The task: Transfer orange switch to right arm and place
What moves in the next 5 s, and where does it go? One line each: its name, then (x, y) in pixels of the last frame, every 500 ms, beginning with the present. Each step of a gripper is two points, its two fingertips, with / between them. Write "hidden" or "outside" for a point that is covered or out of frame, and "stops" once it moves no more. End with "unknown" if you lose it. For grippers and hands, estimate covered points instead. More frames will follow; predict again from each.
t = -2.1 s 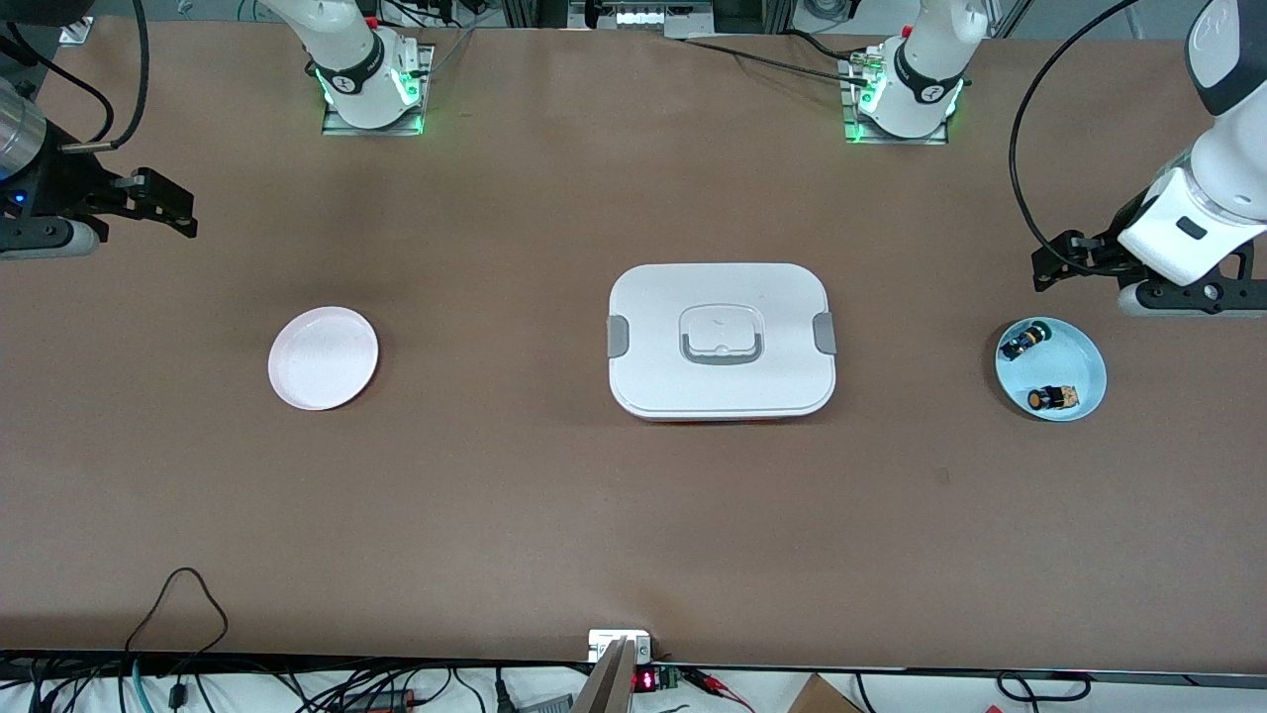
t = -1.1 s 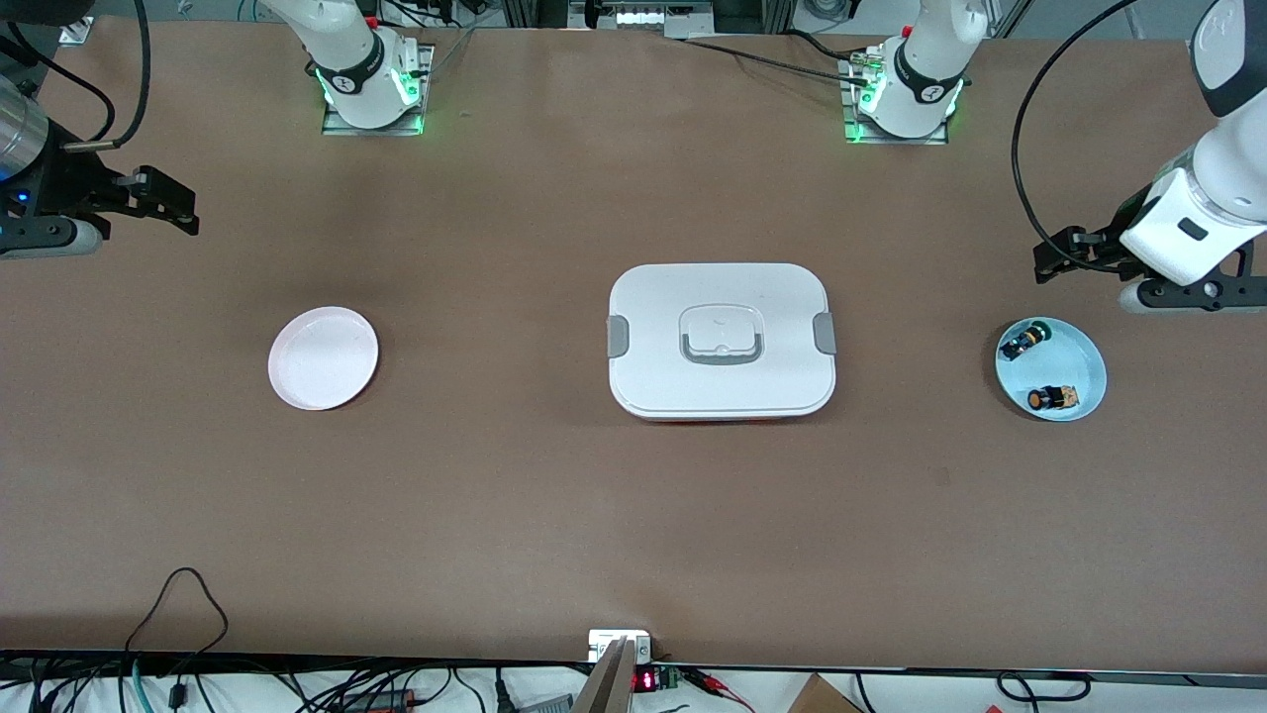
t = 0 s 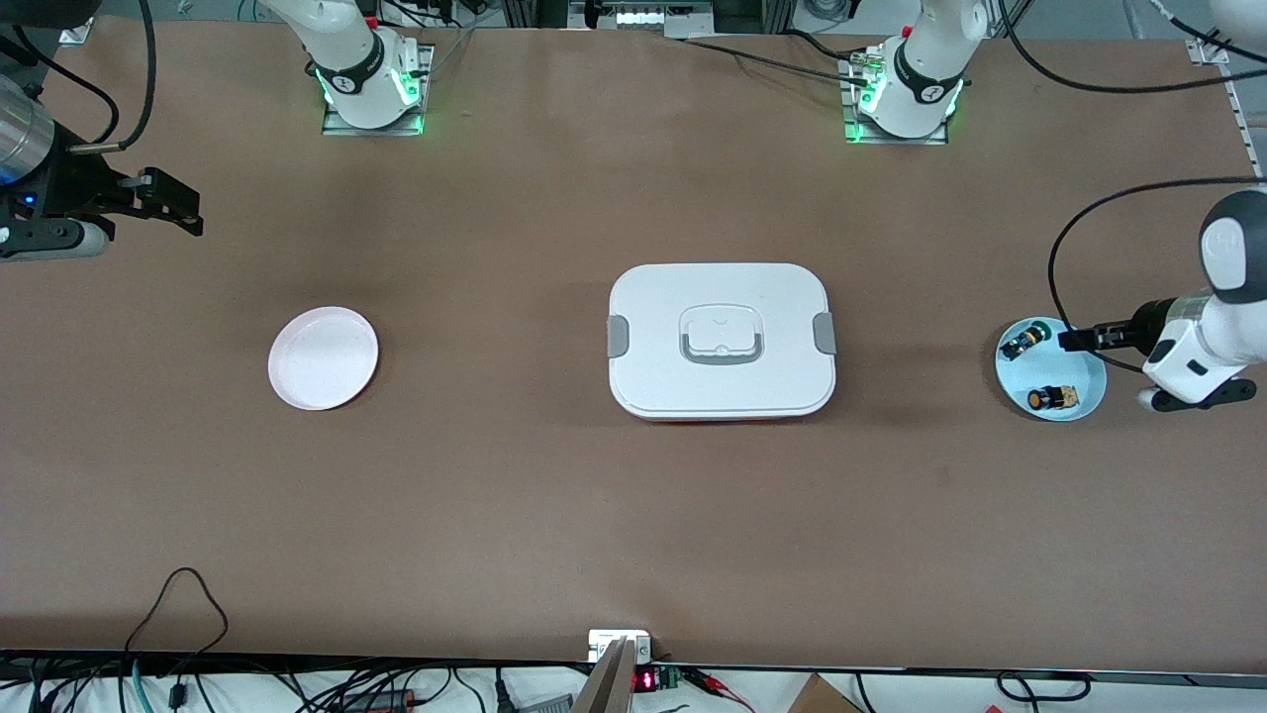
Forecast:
robot's left gripper: (1062, 342)/(1119, 333) (1051, 344)/(1105, 338) (1046, 352)/(1099, 347) (1046, 358)/(1099, 353) (1045, 362)/(1097, 358) (1035, 377)/(1087, 372) (1033, 388)/(1086, 386) (1028, 396)/(1079, 393) (1036, 401)/(1075, 398) (1034, 396)/(1072, 394) (1050, 383)/(1090, 382)
robot's right gripper: (115, 232)/(195, 228) (116, 232)/(196, 228) (119, 233)/(199, 228) (135, 234)/(211, 228) (143, 234)/(217, 226) (195, 245)/(259, 234) (213, 251)/(276, 238) (215, 251)/(278, 238) (216, 251)/(279, 239) (224, 252)/(286, 240) (307, 244)/(350, 228)

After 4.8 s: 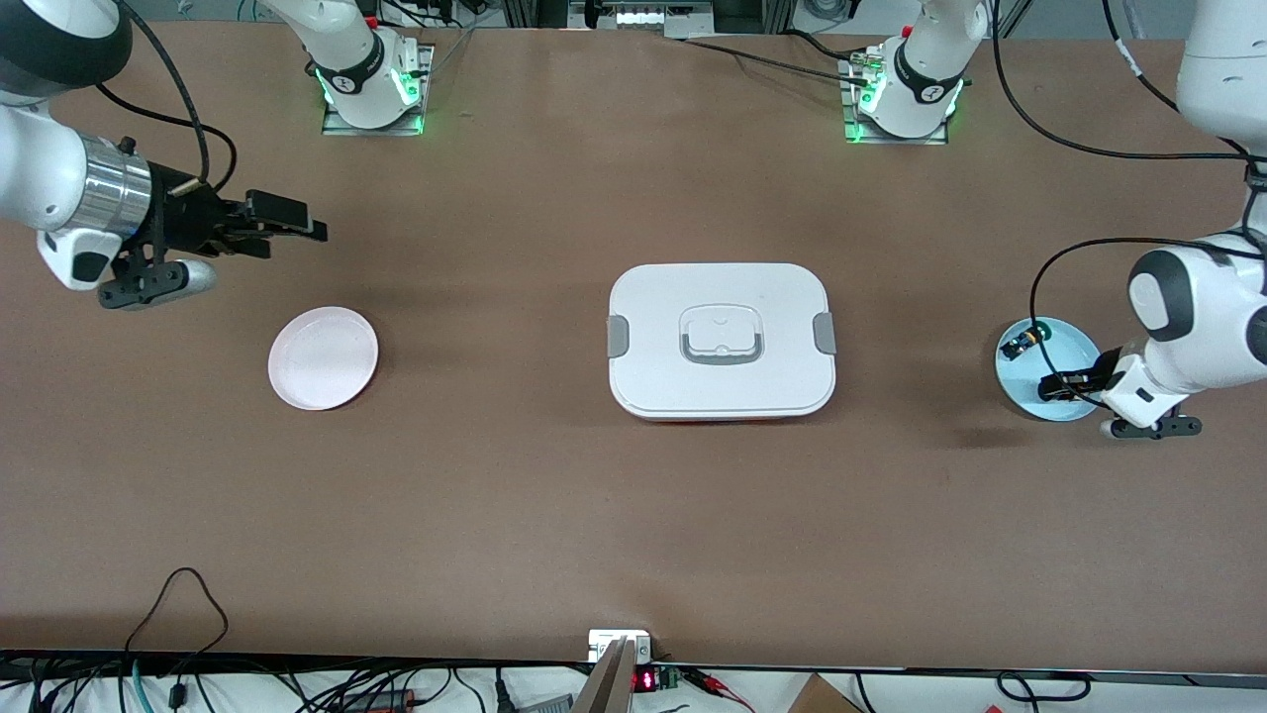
orange and black switch: (1057, 388) (1013, 354) (958, 318) (870, 296) (776, 277) (659, 273) (572, 263) stops
robot's left gripper: (1045, 390)/(1083, 388) (1044, 356)/(1086, 359) (950, 311)/(982, 326) (866, 274)/(875, 303) (776, 250)/(776, 300) (607, 250)/(608, 310) (572, 235)/(573, 295) stops
robot's right gripper: (274, 249)/(325, 233) (363, 237)/(383, 223) (404, 237)/(397, 229) (439, 226)/(429, 208) (474, 246)/(458, 218) (508, 234)/(498, 222) (533, 235)/(522, 239) (564, 251)/(551, 264) (566, 262)/(553, 277) (573, 248)/(562, 265) (580, 252)/(576, 261)

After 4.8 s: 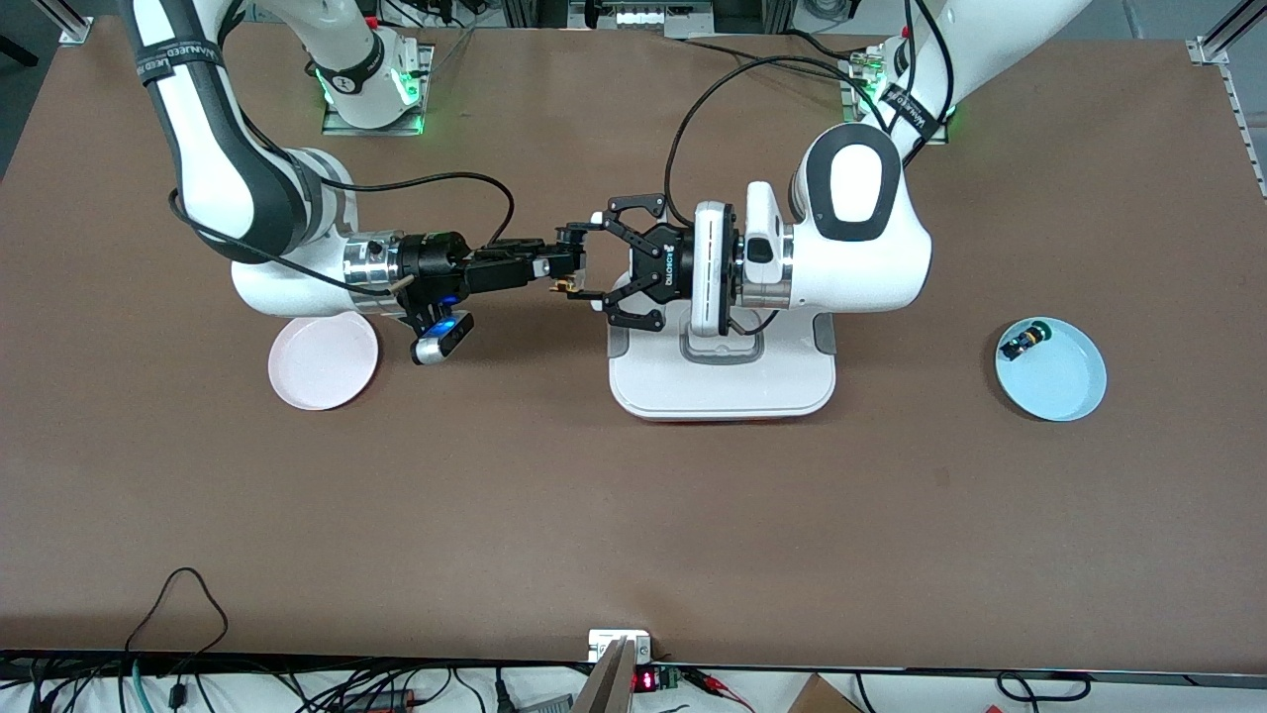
orange and black switch: (568, 259) (564, 259) (559, 259) (555, 259) (502, 269) (447, 279) (391, 290) hidden hidden hidden hidden
robot's left gripper: (568, 231)/(568, 291) (568, 230)/(569, 292) (565, 208)/(565, 288) (650, 175)/(641, 256) (745, 137)/(758, 207) (812, 182)/(863, 218) (885, 260)/(957, 265) (979, 291)/(1058, 282) (1055, 274)/(1136, 279) (1051, 256)/(1132, 262) (1056, 256)/(1136, 261)
robot's right gripper: (580, 251)/(574, 261) (581, 253)/(577, 262) (588, 250)/(585, 257) (563, 256)/(563, 258) (530, 248)/(539, 242) (466, 265)/(482, 249) (379, 298)/(395, 275) (311, 344)/(323, 318) (292, 360)/(301, 336) (305, 364)/(313, 342) (318, 365)/(325, 343)

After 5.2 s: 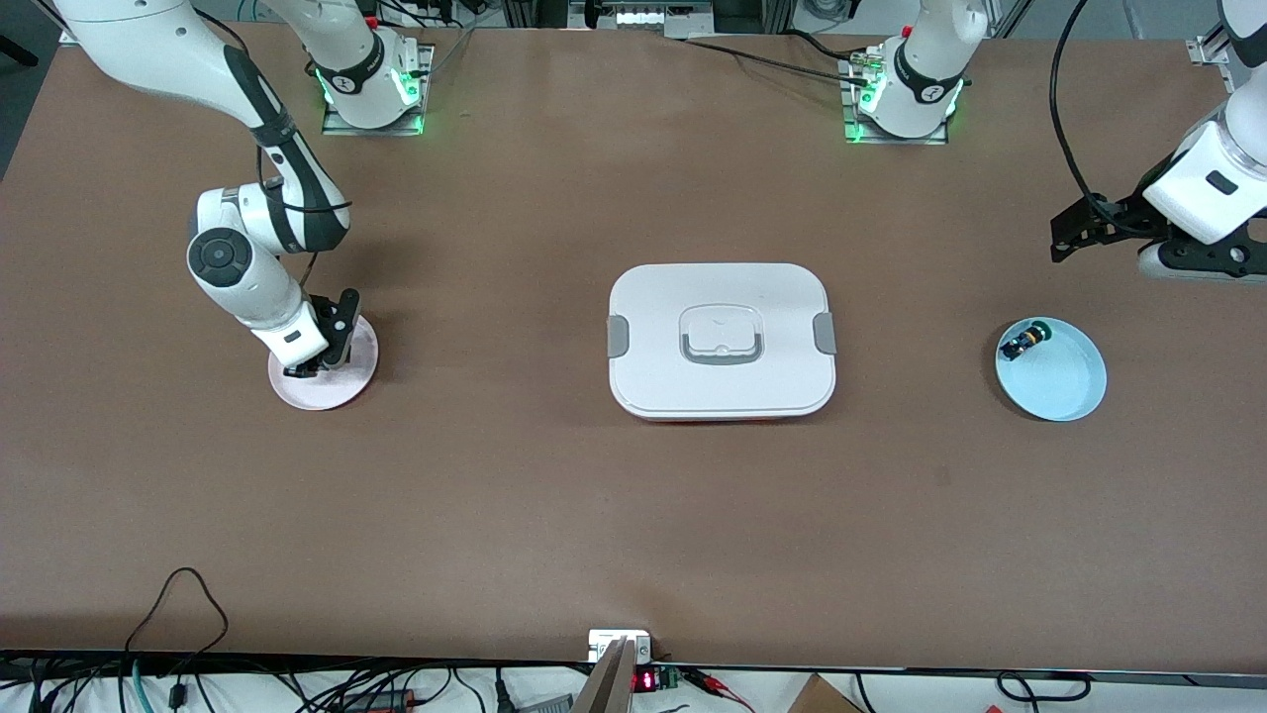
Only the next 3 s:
robot's right gripper: (320, 366)/(327, 344) (294, 382)/(316, 336) (281, 359)/(320, 316) (270, 324)/(322, 299) (232, 260)/(300, 243) (117, 279)/(200, 275) (115, 290)/(192, 291)

